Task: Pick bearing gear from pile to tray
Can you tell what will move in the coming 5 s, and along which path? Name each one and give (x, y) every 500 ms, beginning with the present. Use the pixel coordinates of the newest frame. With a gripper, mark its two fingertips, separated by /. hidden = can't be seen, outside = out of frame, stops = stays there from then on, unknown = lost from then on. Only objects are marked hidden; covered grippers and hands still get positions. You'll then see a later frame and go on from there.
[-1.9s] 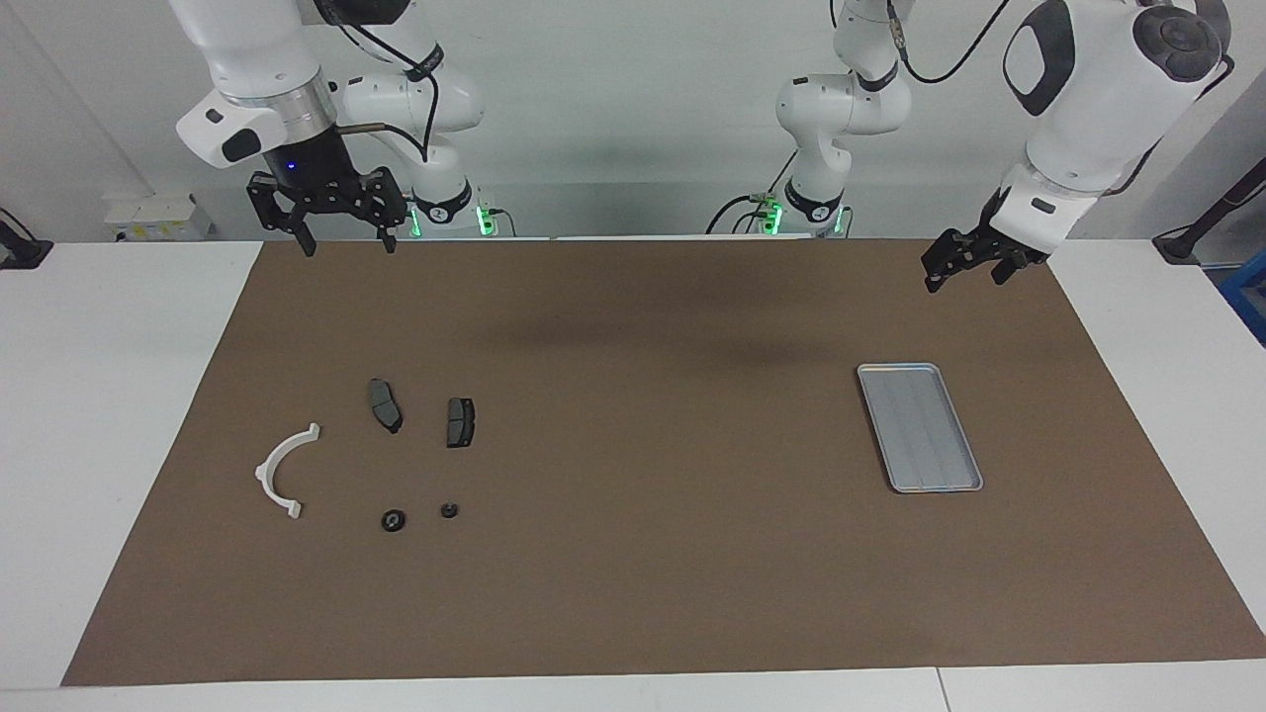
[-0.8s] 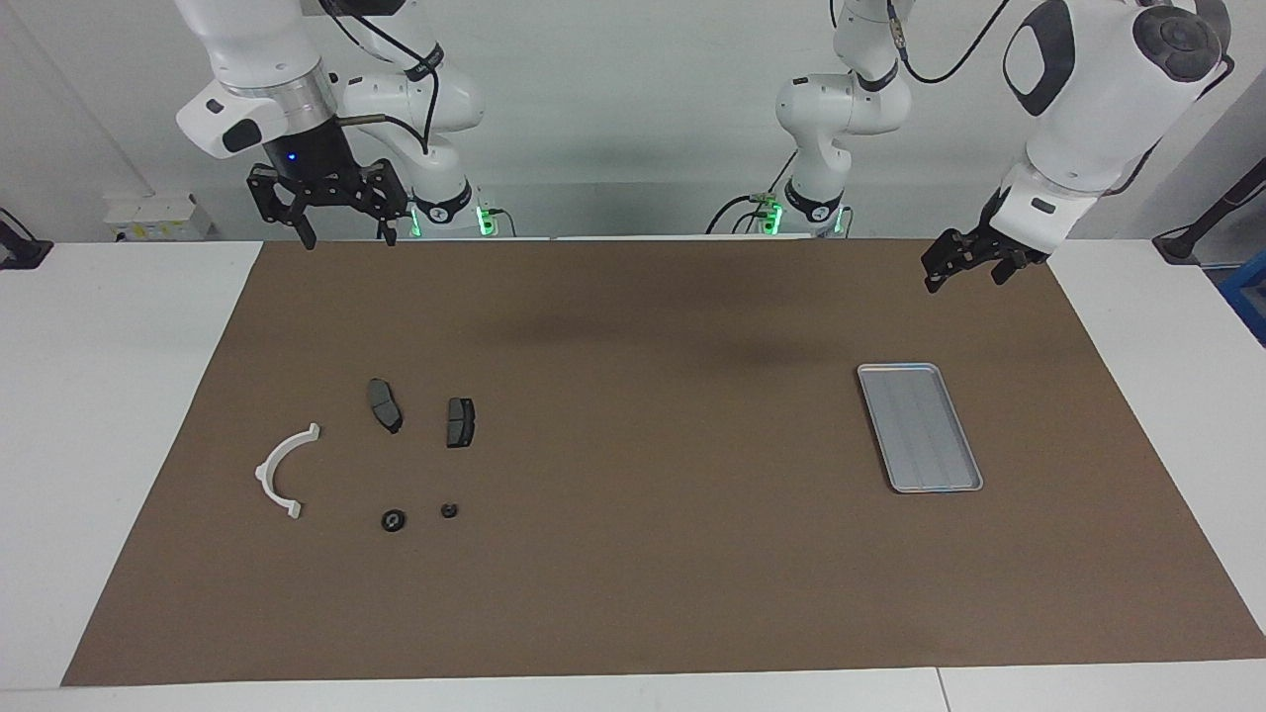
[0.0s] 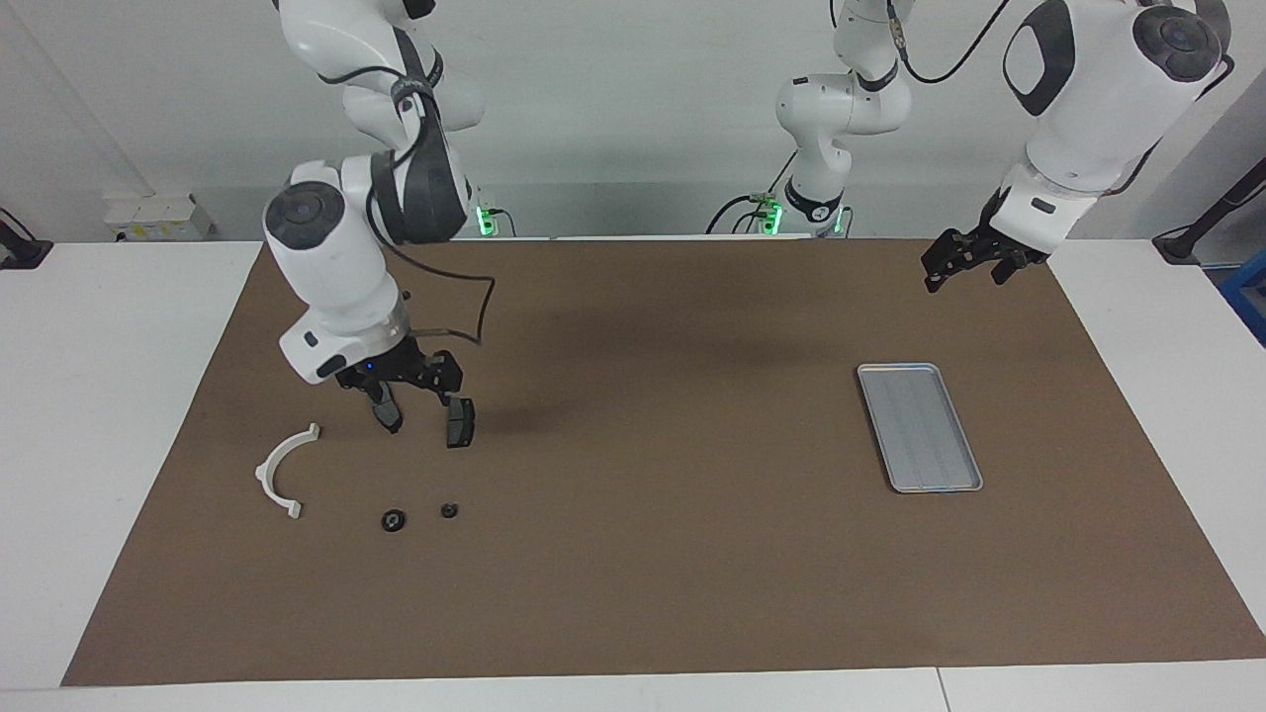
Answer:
small black bearing gear: (449, 510) (449, 510) (449, 510) (449, 510) (449, 510) (447, 509) (444, 505) (472, 445) (657, 383) (698, 412) (693, 417)
robot's right gripper: (379, 394)/(442, 396) (419, 481)/(476, 488) (420, 506)/(475, 519) (420, 509)/(465, 521) (420, 498)/(465, 510) (440, 504)/(456, 508) (439, 500)/(453, 504) (525, 380)/(541, 383) (676, 361)/(688, 368) (695, 408)/(705, 416) (690, 412)/(703, 421)

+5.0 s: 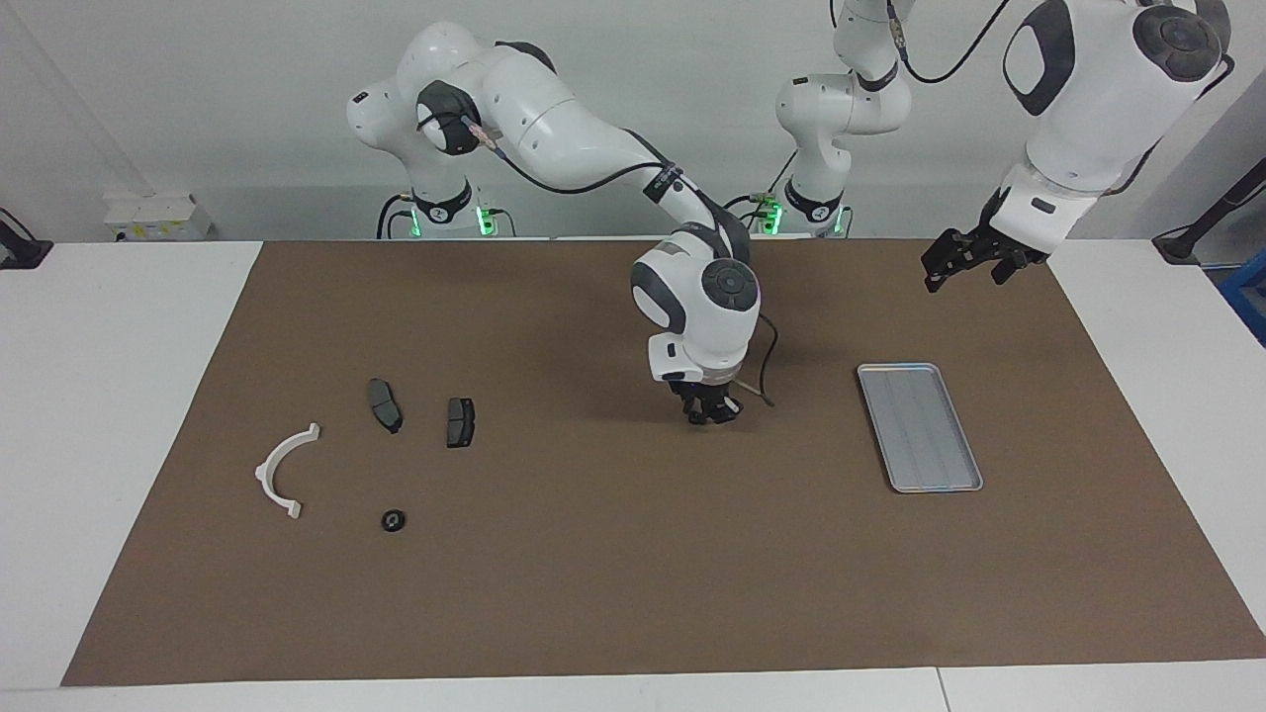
small black bearing gear: (692, 417) (692, 417) (692, 417) (692, 417) (692, 417) (692, 417) (692, 417) (692, 417) (692, 417) (694, 416) (716, 407)
large black bearing gear: (394, 520) (394, 520) (394, 520) (394, 520) (394, 520) (394, 520) (392, 517) (383, 494) (371, 455) (362, 413) (373, 411)
robot's left gripper: (935, 286)/(996, 278) (935, 286)/(996, 278) (935, 286)/(996, 278) (935, 286)/(996, 277) (939, 286)/(999, 274) (753, 366)/(806, 348) (686, 424)/(728, 406) (672, 421)/(709, 403) (674, 425)/(709, 408) (682, 425)/(703, 415) (709, 411)/(720, 405)
robot's right gripper: (687, 411)/(702, 422) (552, 408)/(606, 436) (370, 465)/(435, 472) (352, 506)/(414, 510) (366, 523)/(425, 525) (364, 523)/(421, 524) (380, 526)/(407, 526) (383, 522)/(404, 522) (359, 450)/(384, 450) (352, 416)/(378, 416) (353, 416)/(379, 416)

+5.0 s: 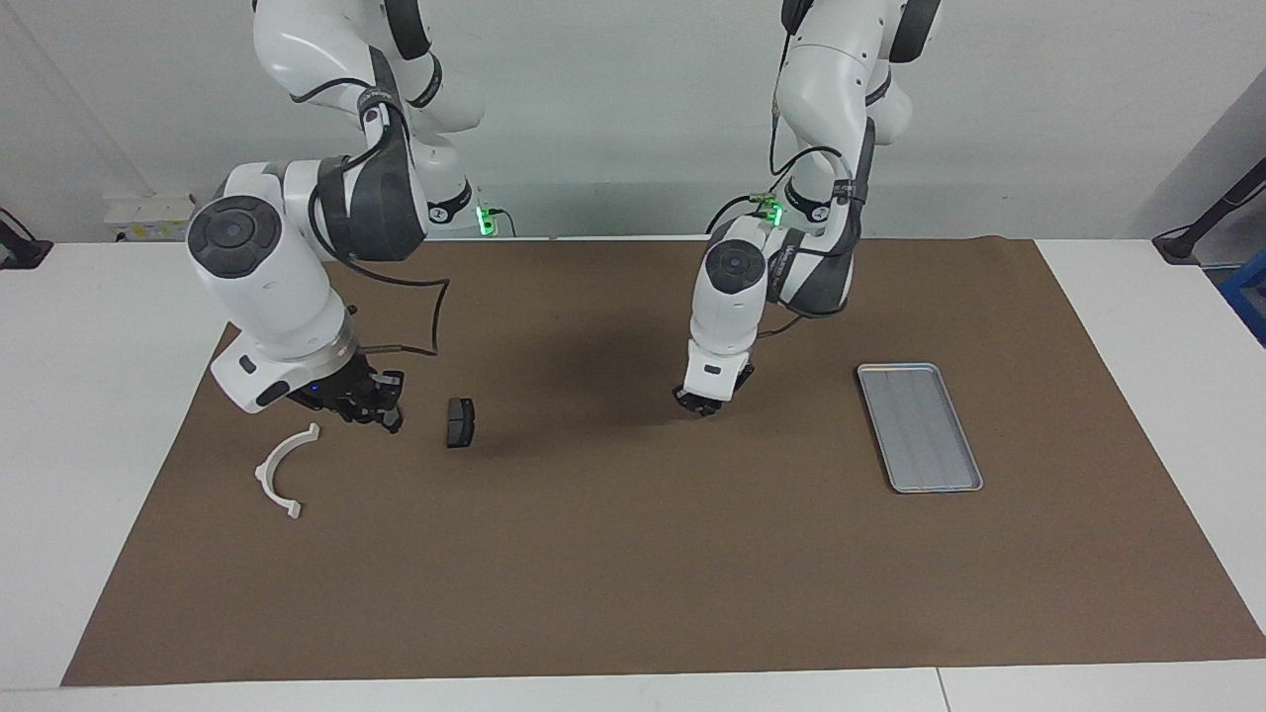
small black bearing gear: (702, 409) (861, 378) (907, 383) stops
large black bearing gear: (362, 413) (493, 388) (645, 367) (682, 392) (704, 413) (701, 420) stops
robot's left gripper: (702, 413)/(713, 407) (859, 379)/(872, 377) (906, 385)/(919, 385) (908, 384)/(920, 384) (897, 389)/(909, 389) (887, 390)/(925, 388) (861, 382)/(914, 377) (729, 388)/(775, 372) (679, 432)/(719, 412) stops
robot's right gripper: (353, 416)/(378, 416) (471, 393)/(495, 397) (634, 366)/(653, 374) (693, 400)/(711, 407) (698, 416)/(717, 423) (693, 425)/(712, 432) (645, 416)/(693, 442) (588, 420)/(643, 441) (475, 437)/(539, 443) (354, 391)/(424, 388) (301, 287)/(375, 283)

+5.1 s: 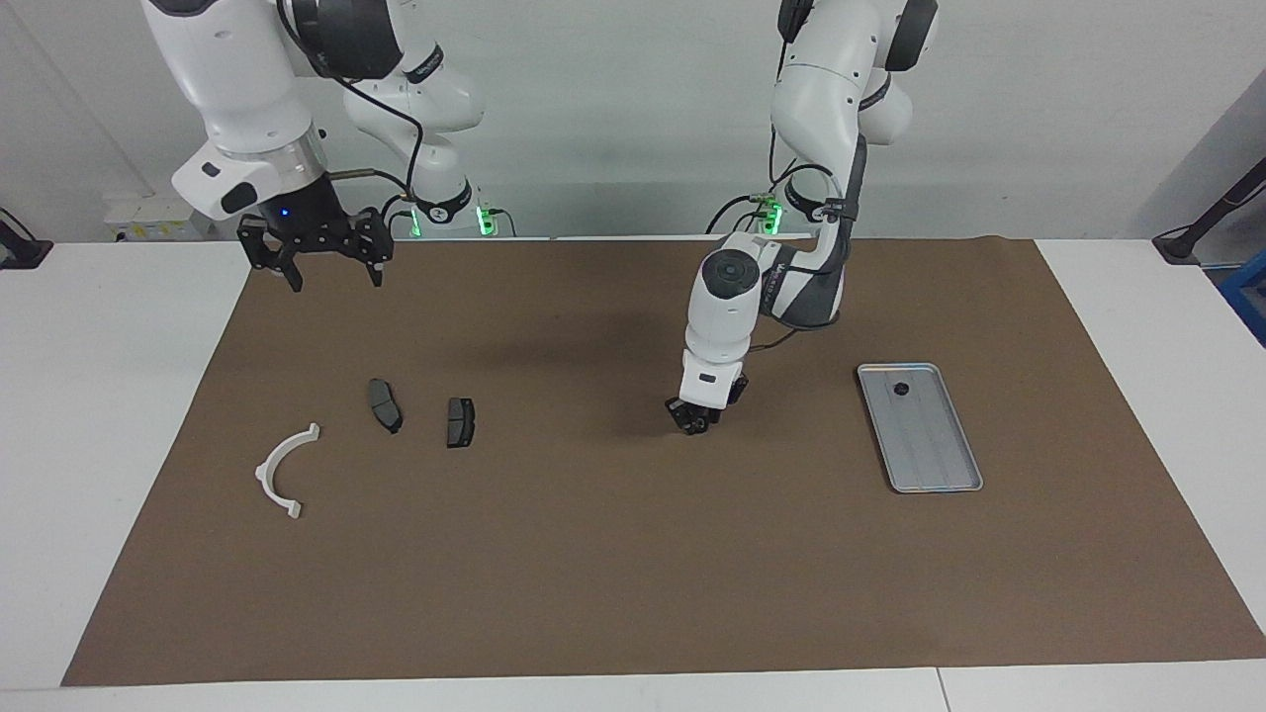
large black bearing gear: (698, 423) (766, 416) (918, 417) (929, 435) (924, 447) stops
robot's left gripper: (692, 431)/(710, 422) (751, 423)/(768, 415) (926, 420)/(946, 418) (924, 446)/(944, 445) (917, 449)/(936, 448) (937, 421)/(985, 415) (967, 293)/(1023, 290) (960, 292)/(1022, 289) (951, 290)/(1013, 285) (936, 279)/(1000, 277) (937, 287)/(1001, 284)

